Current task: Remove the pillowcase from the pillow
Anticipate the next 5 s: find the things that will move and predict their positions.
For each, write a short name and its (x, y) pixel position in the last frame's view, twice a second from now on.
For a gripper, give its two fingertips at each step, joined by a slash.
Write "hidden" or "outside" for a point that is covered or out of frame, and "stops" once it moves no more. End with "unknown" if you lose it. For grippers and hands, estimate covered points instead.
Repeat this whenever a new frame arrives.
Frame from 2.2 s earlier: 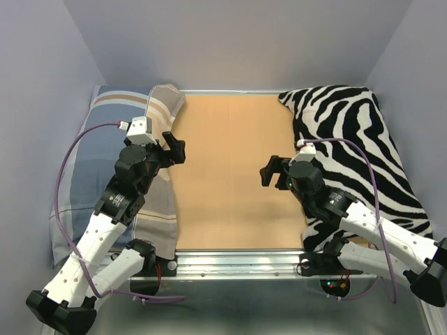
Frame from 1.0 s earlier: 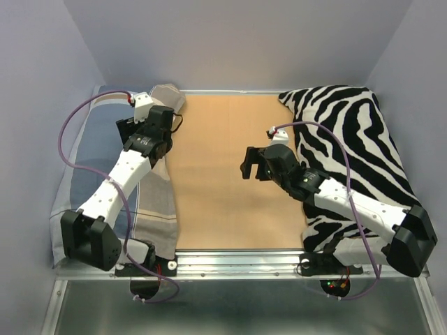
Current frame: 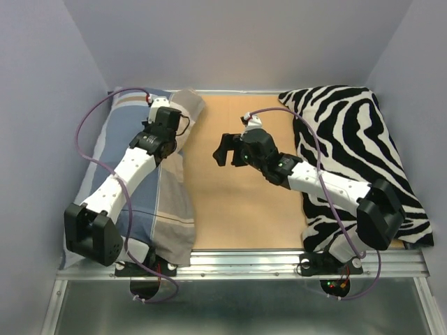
blue and beige pillowcase: (139, 178) (173, 181) (188, 184) (188, 184) (196, 178) (217, 164) (213, 157) (215, 148) (216, 140) stops
robot's left gripper: (153, 139)/(153, 139) (189, 140)/(189, 140) (192, 146)/(192, 146) (191, 149)/(191, 149) (193, 142)/(193, 142) (194, 110)/(212, 116) (177, 124)/(197, 131) (161, 129)/(183, 128) (126, 129)/(146, 118) (130, 120)/(146, 111) (137, 120)/(150, 113)
robot's right gripper: (213, 155)/(234, 153) (228, 133)/(247, 136) (244, 135)/(263, 141) (246, 134)/(251, 136) (259, 120)/(259, 120) (254, 109)/(254, 109) (244, 92)/(244, 92) (241, 96)/(241, 96) (233, 93)/(247, 95) (221, 96)/(241, 96) (210, 145)/(230, 141)

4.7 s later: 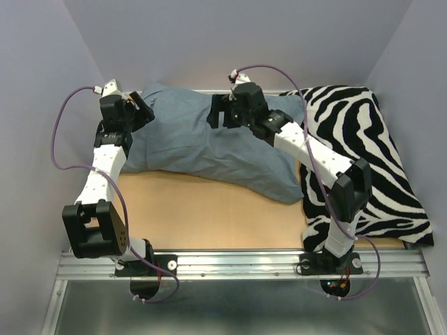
blue and beige pillowcase: (217, 138) (215, 140) (209, 138) (207, 137) (210, 138) stops
robot's left gripper: (136, 119)/(151, 110) (140, 118)/(147, 114) (144, 128)/(144, 128) (149, 146)/(149, 146) (168, 158)/(168, 158) (165, 161)/(165, 161) (180, 160)/(180, 160) (183, 161)/(183, 161) (175, 163)/(187, 161) (182, 163)/(195, 153) (185, 172)/(196, 155)
robot's right gripper: (209, 117)/(229, 115) (215, 147)/(235, 145) (232, 129)/(240, 129) (235, 119)/(250, 120) (178, 166)/(192, 160) (183, 165)/(202, 160) (196, 150)/(216, 149) (201, 139)/(220, 138) (200, 139)/(213, 140) (208, 137)/(208, 137) (208, 137)/(208, 137)

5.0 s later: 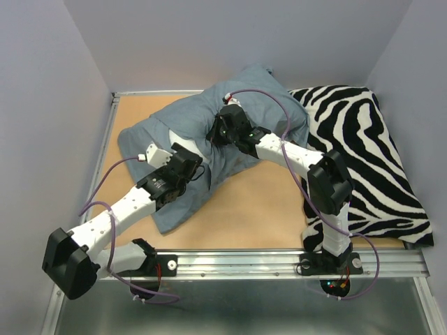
blue and beige pillowcase: (212, 139) (212, 139) (214, 137) (214, 137) (214, 137) (214, 137) (214, 136) (216, 134) (220, 132) (224, 131) (227, 132)
white pillow: (208, 140) (208, 140) (210, 139) (210, 139) (210, 139) (210, 139) (210, 138) (212, 135) (217, 130) (221, 128) (225, 129)
robot's left gripper: (185, 172)/(197, 155) (186, 172)/(186, 172) (186, 186)/(186, 186) (188, 188)/(188, 188) (188, 186)/(188, 186) (189, 184)/(189, 184) (188, 184)/(188, 184) (190, 181)/(190, 181) (195, 177)/(195, 177) (204, 177)/(204, 177) (229, 174)/(229, 174)
robot's right gripper: (208, 137)/(208, 137) (215, 131)/(215, 131) (243, 117)/(243, 117) (237, 123)/(250, 125) (195, 164)/(212, 157) (193, 178)/(213, 171) (192, 171)/(208, 167) (203, 152)/(203, 152) (217, 127)/(217, 127) (222, 124)/(222, 124) (224, 121)/(224, 121)

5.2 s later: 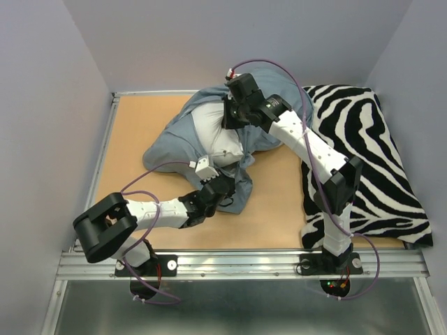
blue and beige pillowcase: (229, 133) (228, 138) (229, 145) (231, 149) (232, 150) (232, 149) (236, 143) (248, 143) (247, 141) (245, 135) (245, 126)
white pillow: (226, 129) (229, 136) (232, 143) (233, 146) (233, 147) (233, 145) (233, 133) (240, 133) (241, 142) (231, 138) (216, 139)
robot's left gripper: (233, 181)/(234, 180) (237, 184)/(243, 183) (222, 187)/(229, 185) (188, 155)/(203, 146) (188, 151)/(205, 145) (195, 149)/(197, 148) (187, 154)/(187, 154) (189, 179)/(189, 179) (187, 174)/(187, 174) (177, 128)/(177, 128) (161, 108)/(172, 99)
robot's right gripper: (223, 123)/(223, 123) (245, 134)/(245, 134) (244, 147)/(244, 147) (241, 156)/(241, 156) (241, 156)/(241, 156) (242, 155)/(242, 155) (244, 122)/(244, 122) (261, 123)/(261, 123) (267, 144)/(267, 144) (257, 147)/(257, 147) (217, 160)/(217, 160)

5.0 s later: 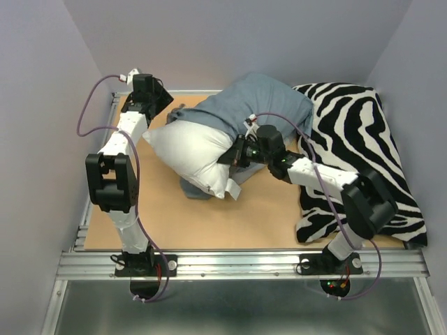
blue and beige pillowcase: (246, 126) (240, 124) (238, 124) (237, 123) (235, 124) (230, 126) (228, 127) (229, 127) (235, 131) (240, 135) (234, 140)
white pillow: (217, 140) (209, 129) (198, 124) (196, 123) (194, 123) (191, 124) (190, 124) (187, 115) (183, 114) (194, 125) (180, 137)
robot's left gripper: (160, 108)/(172, 98) (129, 121)/(144, 101) (148, 172)/(161, 154) (158, 165)/(169, 150) (162, 148)/(163, 147) (149, 138)/(149, 138) (148, 134)/(148, 134) (144, 120)/(144, 120) (112, 107)/(112, 107) (121, 131)/(123, 127) (98, 111)/(117, 92)
robot's right gripper: (217, 160)/(217, 160) (189, 147)/(189, 147) (178, 140)/(178, 140) (174, 137)/(174, 137) (172, 140)/(172, 140) (183, 118)/(197, 119) (215, 138)/(232, 139) (236, 127)/(236, 127) (280, 119)/(280, 119) (272, 133)/(272, 133) (260, 171)/(260, 171)

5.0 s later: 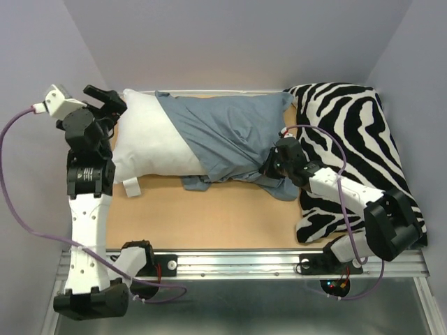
blue and beige pillowcase: (234, 140) (235, 141) (237, 141) (237, 141) (238, 140) (241, 140) (237, 144) (227, 143) (220, 142) stops
white pillow: (180, 137) (185, 137) (187, 135) (188, 135) (186, 135) (183, 136) (178, 137) (172, 129) (162, 128) stops
robot's left gripper: (98, 111)/(117, 92) (153, 146)/(164, 132) (163, 135)/(163, 135) (163, 135)/(163, 135) (161, 136)/(161, 136) (146, 138)/(146, 138) (131, 133)/(131, 133) (129, 106)/(129, 106) (128, 105)/(141, 94) (154, 158)/(164, 144) (163, 155)/(171, 140)
robot's right gripper: (260, 171)/(260, 171) (258, 172)/(258, 172) (241, 136)/(255, 137) (216, 112)/(233, 111) (230, 112)/(231, 111) (275, 90)/(275, 90) (275, 96)/(275, 96) (254, 95)/(255, 95) (255, 110)/(275, 112) (244, 175)/(263, 171) (239, 181)/(256, 178)

